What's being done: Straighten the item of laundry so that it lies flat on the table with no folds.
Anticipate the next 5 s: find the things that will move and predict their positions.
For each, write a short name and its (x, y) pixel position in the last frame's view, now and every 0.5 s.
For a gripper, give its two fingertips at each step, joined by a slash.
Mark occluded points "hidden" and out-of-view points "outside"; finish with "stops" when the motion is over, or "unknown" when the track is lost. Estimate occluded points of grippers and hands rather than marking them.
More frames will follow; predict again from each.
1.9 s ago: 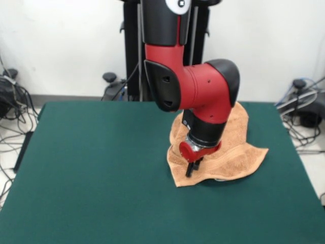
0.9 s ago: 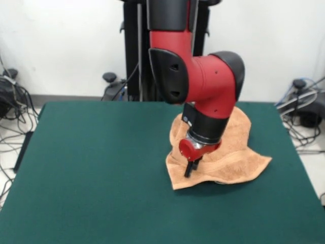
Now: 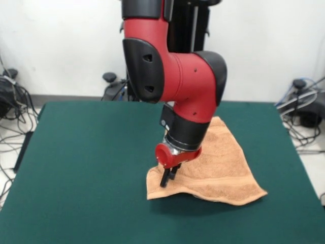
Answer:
orange towel: (204, 166) (203, 167) (203, 167) (193, 172) (185, 177) (179, 182) (178, 184) stops
gripper: (167, 184)/(167, 184) (165, 188)/(165, 188) (165, 188)/(165, 188) (155, 185)/(154, 185) (137, 184)/(137, 184) (136, 182)/(127, 185) (140, 181)/(127, 186) (142, 183)/(129, 188) (147, 163)/(134, 168) (157, 137)/(144, 142) (159, 129)/(146, 133)

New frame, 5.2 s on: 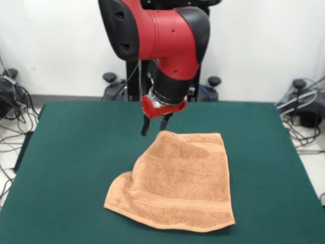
gripper: (160, 129)/(148, 133) (166, 132)/(155, 137) (170, 132)/(159, 138) (169, 134)/(159, 139) (169, 134)/(159, 140) (169, 135)/(159, 140) (171, 125)/(160, 131) (183, 116)/(173, 121) (185, 117)/(175, 123) (196, 121)/(187, 127) (203, 122)/(193, 128)

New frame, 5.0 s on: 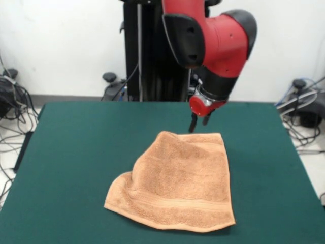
gripper: (203, 121)/(193, 127) (207, 88)/(194, 92) (219, 113)/(205, 118) (227, 145)/(215, 151) (219, 155)/(208, 161) (205, 167)/(196, 174) (197, 166)/(188, 173) (193, 170)/(183, 177) (189, 174)/(180, 181) (188, 173)/(180, 180) (184, 173)/(175, 180)

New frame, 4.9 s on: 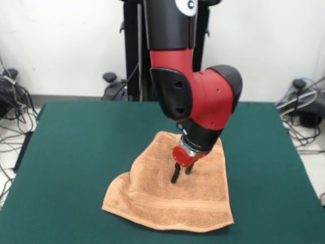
orange towel: (176, 185) (172, 184) (165, 183) (163, 183) (158, 177) (155, 172) (157, 163) (161, 149) (161, 146) stops
gripper: (185, 173)/(176, 180) (182, 173)/(173, 180) (175, 172)/(165, 178) (174, 171)/(163, 178) (168, 166)/(158, 172) (167, 162)/(156, 168) (168, 152)/(158, 158) (171, 137)/(162, 144) (175, 132)/(166, 138) (173, 115)/(164, 120) (177, 119)/(168, 125)

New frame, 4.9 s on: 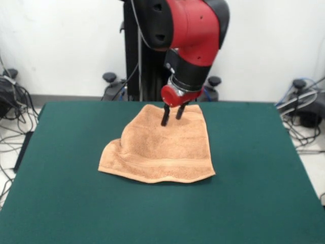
gripper: (174, 116)/(165, 121) (184, 129)/(174, 135) (195, 141)/(186, 147) (204, 141)/(195, 148) (206, 156)/(196, 163) (210, 162)/(201, 169) (219, 161)/(212, 168) (216, 165)/(209, 173) (181, 149)/(173, 153) (173, 140)/(161, 139) (180, 173)/(165, 175)

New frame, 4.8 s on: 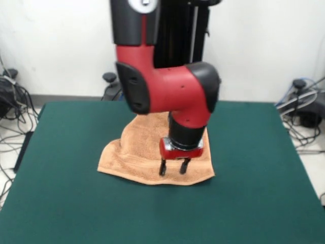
gripper: (180, 172)/(165, 174) (196, 172)/(182, 176) (228, 167)/(215, 171) (228, 160)/(216, 163) (192, 145)/(181, 145) (169, 142)/(159, 140) (158, 148)/(148, 145) (169, 159)/(158, 156) (179, 163)/(167, 160) (186, 165)/(175, 162) (196, 172)/(186, 169)

